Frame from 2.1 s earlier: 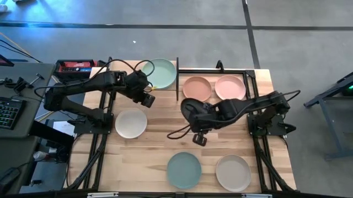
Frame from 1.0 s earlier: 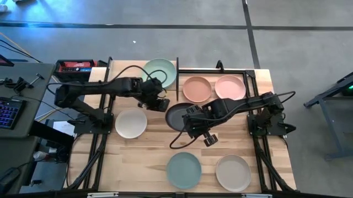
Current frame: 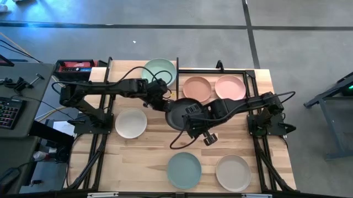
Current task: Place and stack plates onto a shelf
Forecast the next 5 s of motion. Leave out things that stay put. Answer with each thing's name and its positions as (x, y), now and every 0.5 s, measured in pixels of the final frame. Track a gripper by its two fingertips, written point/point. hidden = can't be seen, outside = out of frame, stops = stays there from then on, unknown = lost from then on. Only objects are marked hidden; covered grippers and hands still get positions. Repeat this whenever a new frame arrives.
black plate: (184, 114) (185, 113) (183, 117) (182, 114) (172, 96) (162, 78) (157, 71) (157, 72) (157, 73) stops
robot's left gripper: (168, 111)/(168, 111) (168, 111)/(168, 111) (168, 111)/(168, 111) (168, 107)/(168, 107) (162, 91)/(162, 91) (146, 74)/(146, 74) (139, 68)/(139, 68) (142, 68)/(142, 68) (143, 68)/(144, 68) (143, 59)/(145, 60) (149, 57)/(151, 58)
robot's right gripper: (194, 128)/(194, 128) (194, 126)/(194, 126) (196, 128)/(194, 124) (198, 125)/(195, 119) (197, 115)/(195, 109) (195, 101)/(194, 95) (194, 87)/(194, 82) (195, 83)/(196, 78) (195, 83)/(196, 78) (195, 83)/(196, 78) (199, 88)/(201, 84)

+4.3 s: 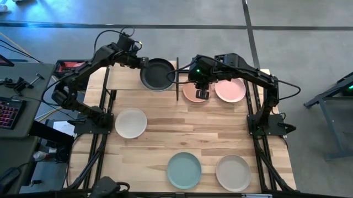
light pink plate: (230, 89) (230, 89) (230, 89) (230, 89) (231, 89) (231, 89) (232, 89) (230, 86) (219, 77) (208, 68) (201, 65)
robot's left gripper: (143, 65)/(145, 65) (144, 54)/(146, 54) (154, 67)/(155, 69) (158, 82)/(159, 84) (158, 78)/(159, 81) (158, 75)/(159, 78) (158, 75)/(159, 77) (158, 75)/(159, 77) (158, 75)/(159, 77) (160, 74)/(162, 75) (168, 69)/(170, 69)
robot's right gripper: (195, 83)/(196, 78) (198, 84)/(199, 79) (203, 96)/(205, 92) (213, 103)/(216, 100) (221, 101)/(223, 98) (223, 101)/(226, 99) (224, 100)/(224, 100) (220, 93)/(220, 93) (214, 91)/(214, 91) (205, 82)/(205, 82) (209, 80)/(209, 80)

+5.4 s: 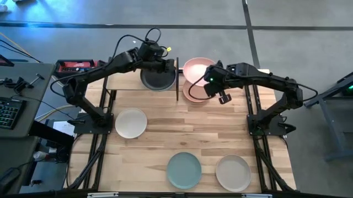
light pink plate: (200, 72) (196, 76) (194, 76) (192, 75) (192, 74) (187, 71) (172, 67) (157, 69) (158, 71) stops
robot's left gripper: (173, 68)/(175, 68) (175, 71)/(177, 71) (175, 72)/(178, 72) (176, 71)/(176, 71) (176, 71)/(176, 71) (172, 67)/(172, 67) (155, 64)/(155, 64) (140, 65)/(140, 65) (142, 67)/(142, 67) (143, 68)/(144, 68) (144, 69)/(146, 69)
robot's right gripper: (211, 85)/(211, 85) (209, 89)/(209, 89) (206, 89)/(206, 89) (204, 89)/(204, 89) (205, 88)/(204, 87) (205, 86)/(203, 82) (207, 81)/(206, 77) (205, 81)/(205, 76) stops

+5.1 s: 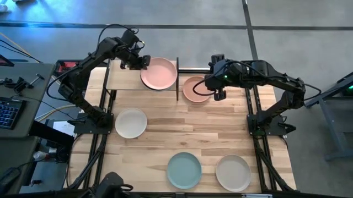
robot's left gripper: (143, 69)/(146, 69) (139, 70)/(143, 69) (138, 65)/(141, 65) (142, 66)/(146, 67) (145, 70)/(148, 70) (146, 69)/(149, 70) (146, 66)/(149, 67) (131, 73)/(134, 75) (133, 80)/(136, 81) (136, 78)/(139, 80) (136, 76)/(139, 77)
robot's right gripper: (205, 79)/(205, 74) (206, 80)/(206, 75) (206, 80)/(206, 75) (206, 80)/(206, 75) (205, 80)/(205, 75) (205, 79)/(205, 74) (206, 80)/(207, 75) (200, 85)/(201, 81) stops

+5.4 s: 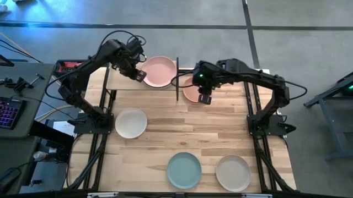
salmon pink plate: (197, 89) (197, 89) (197, 89) (197, 89) (197, 89) (197, 89) (200, 89) (201, 95) (196, 107) (188, 115) (178, 118)
robot's left gripper: (132, 78)/(135, 79) (133, 86)/(135, 88) (137, 89)/(139, 92) (145, 97)/(148, 99) (149, 101)/(152, 103) (155, 98)/(158, 100) (155, 97)/(158, 99) (155, 100)/(158, 101) (156, 103)/(159, 104) (156, 107)/(159, 108) (158, 111)/(161, 111)
robot's right gripper: (198, 90)/(199, 86) (196, 99)/(197, 95) (199, 105)/(200, 102) (201, 104)/(201, 101) (202, 102)/(202, 99) (203, 103)/(202, 100) (205, 103)/(205, 103) (205, 105)/(205, 105) (203, 119)/(203, 119) (195, 131)/(195, 131) (190, 131)/(190, 131)

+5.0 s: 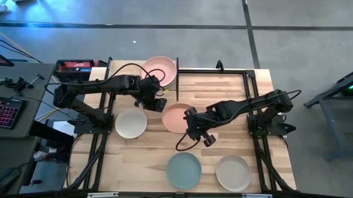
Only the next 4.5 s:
salmon pink plate: (178, 118) (176, 115) (175, 114) (171, 112) (168, 110) (159, 99) (147, 83) (136, 74) (125, 71) (119, 69)
robot's left gripper: (158, 111)/(161, 111) (158, 111)/(161, 111) (160, 110)/(160, 110) (159, 110)/(159, 110) (155, 108)/(156, 108) (143, 95)/(143, 95) (130, 82)/(130, 82) (119, 77)/(119, 77) (107, 77)/(107, 77) (102, 76)/(102, 76)
robot's right gripper: (190, 131)/(190, 131) (187, 129)/(187, 129) (186, 128)/(186, 128) (187, 127)/(186, 126) (191, 126)/(188, 121) (194, 120)/(192, 114) (194, 106)/(194, 100) (197, 93)/(196, 87) (200, 87)/(199, 81) (200, 85)/(200, 79)

